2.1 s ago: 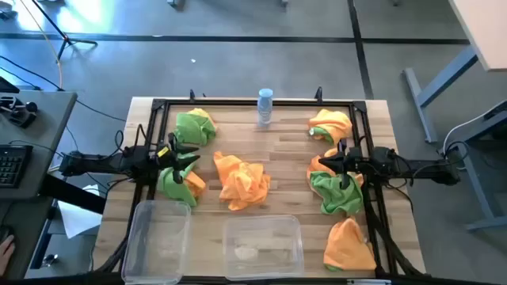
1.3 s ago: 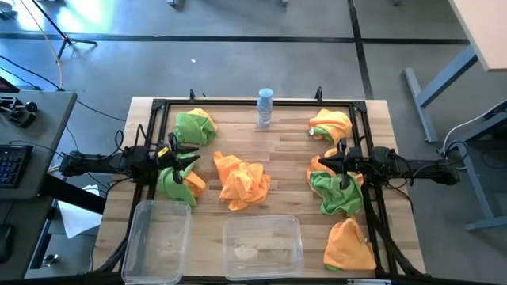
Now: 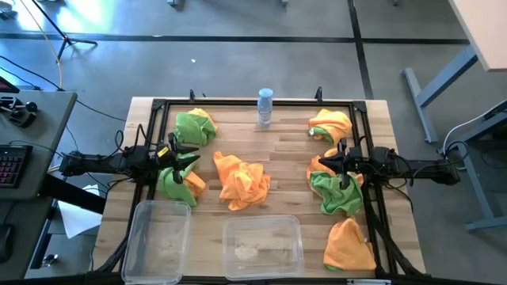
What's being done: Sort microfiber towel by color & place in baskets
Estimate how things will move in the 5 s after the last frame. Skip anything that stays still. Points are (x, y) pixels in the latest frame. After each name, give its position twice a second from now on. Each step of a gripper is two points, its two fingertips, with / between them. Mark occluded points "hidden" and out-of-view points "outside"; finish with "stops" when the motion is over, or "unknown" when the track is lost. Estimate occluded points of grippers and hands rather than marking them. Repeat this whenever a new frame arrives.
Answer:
robot's left gripper: (199, 150)/(200, 156) (199, 149)/(199, 154) (193, 127)/(194, 128) (203, 105)/(205, 107) (205, 115)/(208, 123) (205, 125)/(207, 132) (205, 127)/(208, 133) (204, 127)/(209, 132) (201, 125)/(207, 128) (196, 131)/(202, 133) (201, 133)/(201, 133)

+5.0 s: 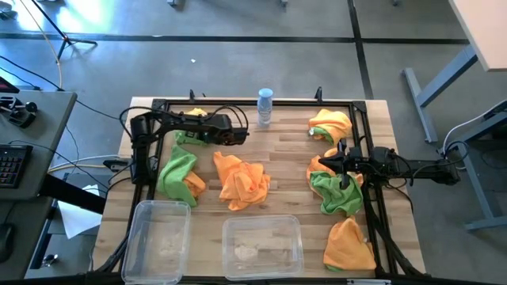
green microfiber towel: (194, 130) (193, 130) (182, 124) (189, 131) (197, 138) (209, 177) (200, 214) (180, 239) (157, 249) (154, 253) (163, 249)
robot's left gripper: (201, 133)/(201, 133) (191, 120)/(191, 120) (174, 104)/(174, 104) (170, 85)/(170, 85) (180, 108)/(180, 108) (199, 164)/(199, 164) (196, 214)/(196, 214) (165, 225)/(165, 225) (132, 243)/(132, 243) (141, 242)/(141, 242) (155, 248)/(155, 248)

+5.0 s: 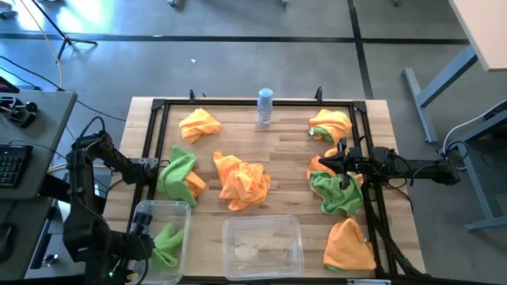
robot's left gripper: (155, 248)/(155, 248) (161, 241)/(159, 248) (168, 223)/(168, 233) (193, 182)/(195, 191) (223, 146)/(224, 155) (219, 120)/(222, 129) (228, 118)/(232, 126) (239, 133)/(241, 138) (207, 142)/(207, 146) (189, 149)/(189, 153) (189, 151)/(188, 155)
robot's right gripper: (318, 161)/(318, 161) (318, 161)/(318, 161) (318, 161)/(318, 161) (318, 161)/(318, 161) (318, 161)/(318, 161) (318, 161)/(318, 161) (319, 160)/(319, 160) (324, 142)/(324, 142) (279, 144)/(279, 144) (247, 167)/(250, 165) (248, 189)/(259, 184)

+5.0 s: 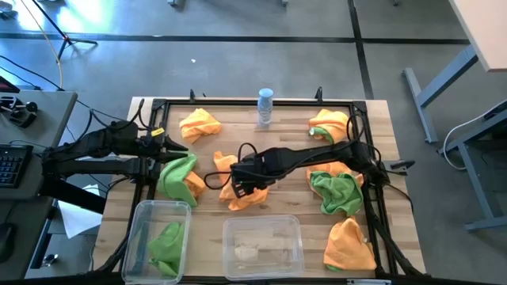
orange microfiber towel: (246, 184) (245, 184) (244, 183) (242, 175) (245, 168) (258, 194) (259, 228) (249, 243) (257, 247) stops
robot's right gripper: (248, 189)/(259, 184) (251, 192)/(261, 188) (251, 185)/(252, 185) (244, 165)/(244, 165) (249, 158)/(249, 158) (274, 197)/(274, 197) (257, 236)/(257, 236) (270, 251)/(270, 251) (259, 250)/(259, 250) (258, 253)/(258, 253) (255, 254)/(264, 253)

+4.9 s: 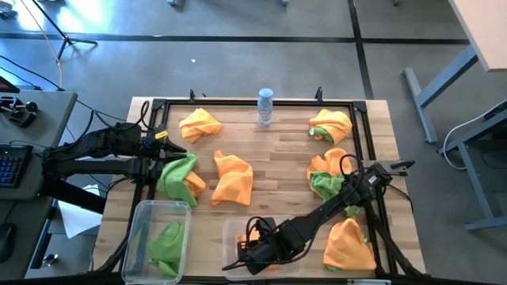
robot's right gripper: (255, 253)/(262, 252) (259, 251)/(270, 250) (273, 228)/(284, 227) (269, 201)/(270, 200) (266, 157)/(266, 157) (274, 130)/(274, 130) (272, 148)/(272, 148) (326, 139)/(326, 139) (340, 126)/(346, 125) (332, 131)/(341, 129) (328, 133)/(336, 131)

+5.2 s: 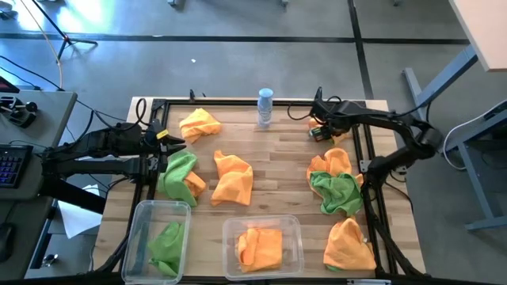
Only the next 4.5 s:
orange microfiber towel: (331, 126) (331, 127) (332, 126) (337, 120) (337, 114) (313, 121) (280, 142) (261, 196) (261, 237) (253, 251)
robot's right gripper: (329, 134)/(336, 131) (338, 128)/(338, 128) (345, 111)/(345, 111) (347, 104)/(347, 104) (351, 96)/(351, 96) (329, 94)/(329, 94) (293, 127)/(293, 127) (275, 190)/(275, 190) (262, 233)/(262, 233) (272, 244)/(272, 244)

